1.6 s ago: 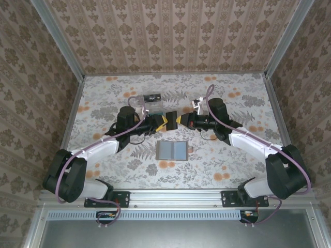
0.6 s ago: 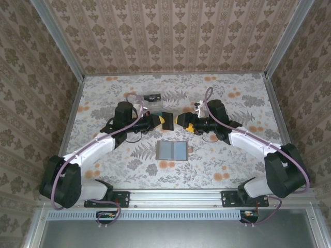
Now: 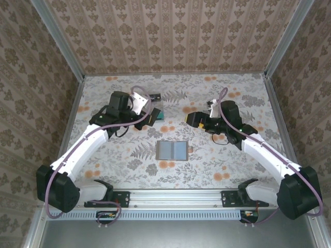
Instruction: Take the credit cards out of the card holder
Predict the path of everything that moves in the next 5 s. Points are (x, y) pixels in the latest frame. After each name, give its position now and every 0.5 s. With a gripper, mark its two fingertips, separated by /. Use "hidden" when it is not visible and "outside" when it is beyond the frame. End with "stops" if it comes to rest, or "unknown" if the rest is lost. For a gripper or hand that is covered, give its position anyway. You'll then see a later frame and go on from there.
black credit card: (153, 117) hidden hidden hidden hidden hidden hidden (152, 98) stops
robot's left gripper: (150, 117)/(150, 117) (148, 106)/(148, 106) (149, 101)/(149, 101) (148, 96)/(148, 96) (150, 98)/(150, 98) (151, 99)/(151, 99) (151, 97)/(151, 101) (149, 93)/(150, 97) (149, 90)/(151, 97) (139, 76)/(152, 91) (118, 90)/(138, 93)
robot's right gripper: (186, 119)/(197, 124) (190, 118)/(201, 123) (190, 117)/(201, 122) (190, 116)/(202, 122) (190, 115)/(202, 121) (190, 114)/(201, 121) (190, 113)/(201, 120) (190, 113)/(201, 120) (190, 113)/(201, 120) (185, 124)/(198, 127) (177, 137)/(190, 136)

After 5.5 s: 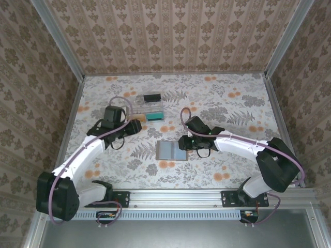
robot's left gripper: (132, 128)/(139, 126) (153, 145)/(158, 143) (158, 151)/(162, 149) (159, 151)/(163, 150) (159, 150)/(163, 148) (166, 147)/(170, 146) (172, 149)/(176, 148) (171, 148)/(175, 147) (159, 150)/(162, 149) stops
robot's right gripper: (180, 145)/(185, 145) (184, 152)/(187, 152) (184, 152)/(186, 152) (184, 152)/(186, 152) (184, 152)/(185, 152) (184, 152)/(185, 152) (184, 152)/(185, 152) (184, 152)/(186, 152) (179, 150)/(182, 149) (171, 149)/(174, 148) (180, 150)/(182, 149)

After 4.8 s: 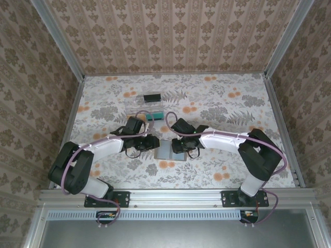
robot's left gripper: (156, 146)/(159, 145) (159, 150)/(162, 149) (163, 150)/(167, 149) (163, 150)/(168, 149) (159, 148)/(164, 147) (159, 151)/(164, 150) (161, 151)/(167, 150) (166, 150)/(172, 149) (174, 148)/(179, 148) (168, 146)/(173, 145) (158, 149)/(164, 148)
robot's right gripper: (175, 149)/(178, 148) (184, 152)/(184, 152) (182, 151)/(183, 151) (182, 151)/(183, 151) (182, 151)/(183, 151) (182, 151)/(183, 151) (182, 151)/(183, 151) (181, 151)/(182, 151) (187, 149)/(189, 149) (189, 153)/(190, 153) (188, 153)/(189, 153)

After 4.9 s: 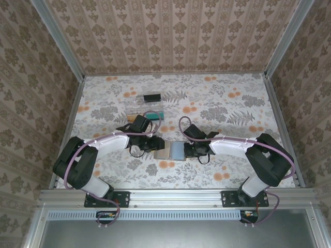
robot's left gripper: (159, 149)/(164, 148) (158, 150)/(163, 149) (158, 151)/(163, 150) (162, 151)/(169, 150) (167, 150)/(174, 149) (175, 149)/(180, 148) (161, 146)/(161, 146) (159, 152)/(159, 152) stops
robot's right gripper: (188, 153)/(189, 153) (188, 153)/(189, 153) (187, 153)/(189, 153) (187, 153)/(188, 153) (187, 153)/(188, 152) (190, 150)/(192, 150) (181, 146)/(183, 146) (172, 149)/(174, 149) (170, 150)/(173, 150) (172, 149)/(172, 149) (174, 148)/(176, 149)

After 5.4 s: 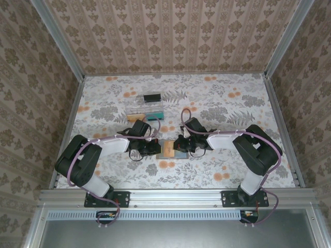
orange credit card: (169, 148) (178, 146) (181, 139) (176, 128) (172, 124) (173, 123) (163, 124) (145, 119) hidden hidden hidden
robot's left gripper: (161, 152)/(161, 152) (160, 152)/(160, 152) (158, 139)/(164, 137) (165, 126)/(168, 124) (167, 124)/(168, 122) (167, 123)/(167, 123) (159, 123)/(159, 123) (140, 118)/(140, 118) (134, 121)/(134, 121) stops
robot's right gripper: (174, 148)/(174, 149) (182, 146)/(182, 146) (185, 138)/(185, 139) (180, 127)/(180, 127) (177, 124)/(177, 124) (176, 123)/(178, 124) (177, 122)/(186, 128) (181, 123)/(192, 127) (185, 122)/(196, 126) stops

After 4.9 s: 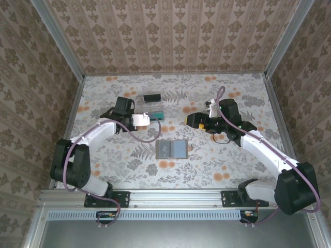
robot's left gripper: (135, 121)/(135, 121) (136, 118)/(136, 118) (136, 119)/(136, 119) (136, 116)/(136, 119) (135, 113)/(136, 116) (135, 109)/(137, 117) (135, 111)/(137, 122) (133, 109)/(136, 119) (132, 107)/(135, 117) (131, 103)/(135, 114) (118, 93)/(134, 106)
robot's right gripper: (186, 121)/(197, 125) (185, 120)/(197, 125) (186, 120)/(197, 125) (186, 119)/(197, 124) (186, 118)/(197, 124) (186, 119)/(197, 124) (186, 119)/(197, 124) (186, 118)/(197, 124) (187, 119)/(197, 124) (187, 120)/(198, 125) (183, 127)/(195, 130)

